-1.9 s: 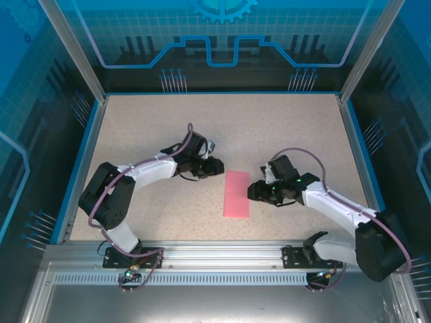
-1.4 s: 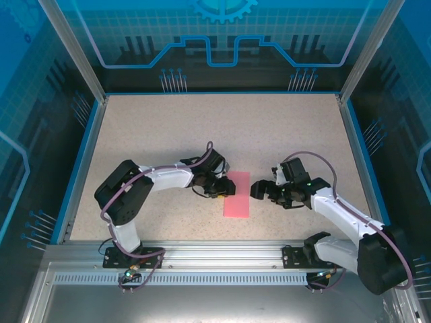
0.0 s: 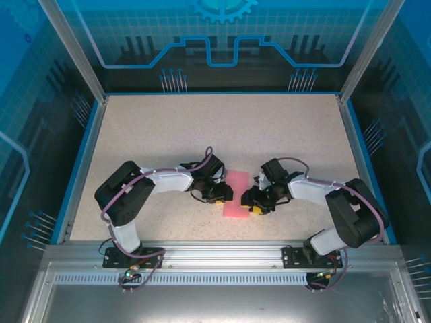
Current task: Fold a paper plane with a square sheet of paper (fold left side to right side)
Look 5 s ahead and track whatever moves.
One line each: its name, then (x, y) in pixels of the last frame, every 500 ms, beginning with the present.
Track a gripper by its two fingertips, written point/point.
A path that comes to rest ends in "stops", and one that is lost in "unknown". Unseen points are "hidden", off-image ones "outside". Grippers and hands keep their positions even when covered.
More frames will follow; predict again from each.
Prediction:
robot's left gripper: (224, 201)/(231, 201) (223, 201)/(230, 200) (212, 192)/(223, 192) (218, 200)/(230, 207) (230, 205)/(245, 216) (232, 203)/(248, 215) (233, 204)/(243, 211) (238, 206)/(243, 210) (238, 210)/(238, 210) (233, 202)/(233, 202) (228, 200)/(229, 200)
robot's right gripper: (241, 206)/(250, 210) (240, 204)/(247, 208) (240, 202)/(246, 206) (238, 190)/(244, 195) (235, 184)/(241, 190) (235, 185)/(241, 190) (236, 184)/(242, 190) (236, 186)/(242, 191) (236, 180)/(246, 187) (247, 176)/(262, 185) (246, 202)/(256, 207)

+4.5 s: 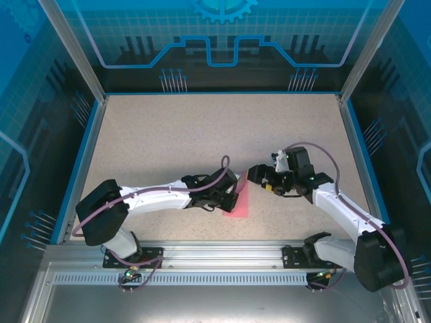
robot's left gripper: (233, 202)/(233, 202) (228, 200)/(228, 200) stops
robot's right gripper: (247, 177)/(262, 185) (246, 202)/(256, 207) (246, 210)/(247, 210) (248, 214)/(249, 214) (248, 214)/(249, 214) (248, 214)/(249, 214) (248, 214)/(249, 215) (248, 214)/(249, 214) (245, 205)/(245, 205) (237, 195)/(238, 196) (234, 191)/(234, 192)

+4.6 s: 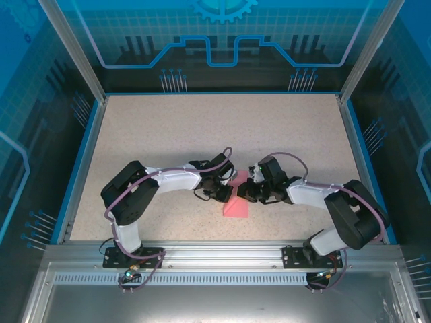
robot's left gripper: (226, 198)/(226, 199) (226, 198)/(226, 199) (226, 198)/(226, 199) (225, 198)/(227, 199) (222, 196)/(227, 198) (227, 201)/(232, 202) (231, 210)/(236, 211) (227, 211)/(233, 212) stops
robot's right gripper: (236, 194)/(237, 195) (233, 192)/(234, 192) (236, 196)/(237, 196) (239, 198)/(240, 198) (239, 198)/(240, 198) (239, 198)/(240, 198) (239, 198)/(240, 198) (239, 198)/(240, 198) (239, 198)/(240, 198) (236, 196)/(236, 196) (234, 203)/(234, 203)

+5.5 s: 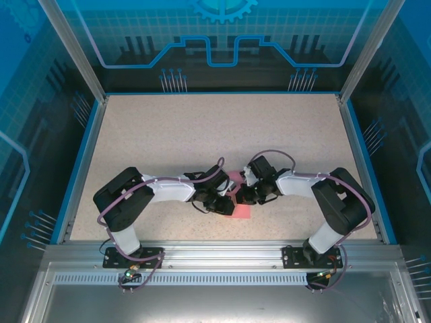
robot's right gripper: (237, 202)/(237, 202) (250, 193)/(251, 193) (244, 192)/(245, 192) (239, 201)/(240, 201) (239, 201)/(240, 201) (240, 201)/(240, 201) (240, 201)/(240, 201) (240, 201)/(240, 201) (240, 201)/(240, 201) (235, 209)/(236, 209) (236, 207)/(237, 207)

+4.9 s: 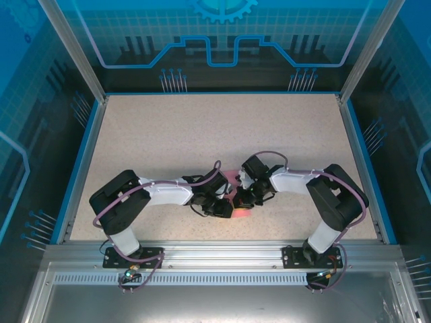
pink folded paper: (236, 193) (236, 193) (236, 193) (236, 193) (236, 193) (235, 193) (234, 191) (243, 152) (244, 126) (235, 132) (232, 149)
robot's left gripper: (226, 216)/(229, 216) (226, 215)/(230, 215) (216, 196)/(227, 196) (223, 194)/(232, 194) (228, 193)/(230, 193) (224, 193)/(225, 193) (221, 193)/(224, 193) (202, 162)/(216, 160) (222, 145)/(229, 143) (232, 143)/(233, 143) (226, 165)/(227, 165)
robot's right gripper: (235, 208)/(235, 208) (247, 199)/(247, 199) (253, 189)/(258, 190) (247, 190)/(260, 195) (244, 189)/(258, 196) (236, 193)/(246, 198) (231, 192)/(231, 192) (247, 156)/(247, 156) (243, 130)/(243, 130) (234, 134)/(235, 134) (264, 141)/(274, 143)

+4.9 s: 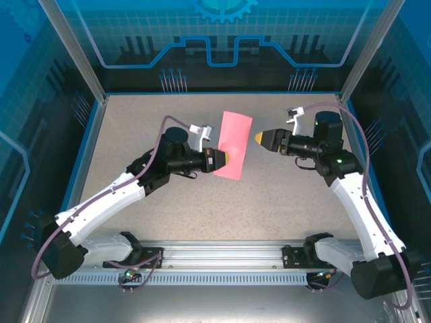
pink folded paper: (233, 145) (227, 162) (221, 179) (220, 189) (225, 190) stops
robot's left gripper: (228, 158)/(229, 158) (211, 180)/(212, 180) (209, 190)/(210, 191) (220, 197)/(226, 200) (227, 188)/(242, 190) (206, 190)/(220, 188) (206, 196)/(220, 192) (210, 198)/(223, 194) (211, 199)/(223, 196) (214, 199)/(221, 197) (213, 201)/(218, 199)
robot's right gripper: (257, 137)/(263, 139) (284, 151)/(298, 159) (285, 156)/(298, 166) (284, 159)/(297, 169) (272, 170)/(286, 181) (242, 183)/(250, 186) (224, 175)/(233, 176) stops

